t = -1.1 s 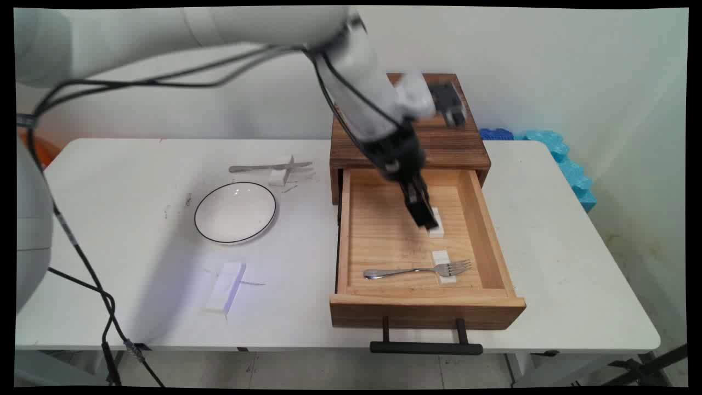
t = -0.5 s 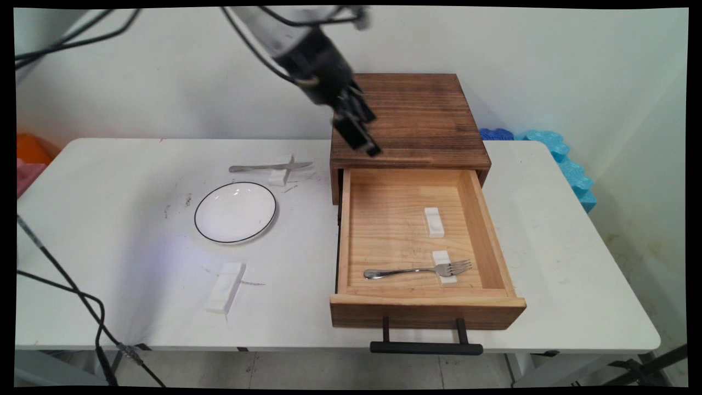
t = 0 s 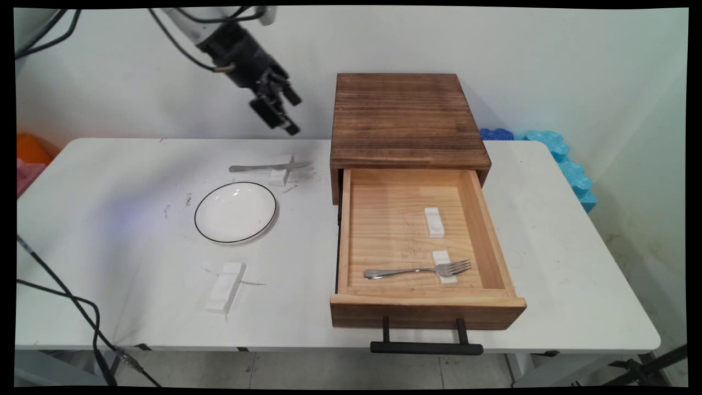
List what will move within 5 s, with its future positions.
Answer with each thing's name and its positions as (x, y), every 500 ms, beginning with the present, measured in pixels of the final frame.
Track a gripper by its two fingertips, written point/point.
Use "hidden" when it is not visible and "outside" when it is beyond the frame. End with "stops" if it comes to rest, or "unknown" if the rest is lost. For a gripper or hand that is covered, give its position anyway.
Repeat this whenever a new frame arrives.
silver table knife: (271, 167) (271, 167) (271, 167) (271, 167) (271, 167) (271, 167) (272, 165) (269, 161) (257, 143) (266, 127) (283, 114)
black robot gripper: (295, 132)/(297, 102) (259, 141)/(262, 113) (252, 151)/(255, 125) (253, 161)/(257, 135) (254, 171)/(259, 146) (258, 174)/(263, 152) (263, 170)/(264, 165) (261, 167)/(263, 161) (248, 150)/(250, 144) (256, 136)/(257, 129) (272, 124)/(273, 117)

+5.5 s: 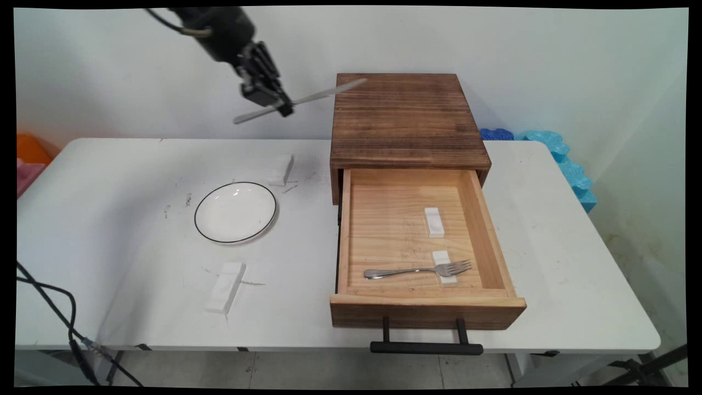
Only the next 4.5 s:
silver table knife: (299, 101) (363, 126) (402, 157) (416, 179) (418, 195) (417, 206) (417, 217) (418, 223) stops
black robot gripper: (287, 113)/(288, 105) (350, 138)/(349, 129) (390, 167)/(389, 158) (405, 186)/(404, 179) (407, 202)/(406, 195) (407, 212)/(406, 206) (407, 223)/(406, 216) (408, 229)/(407, 223) (409, 234)/(408, 221) (409, 239)/(407, 218)

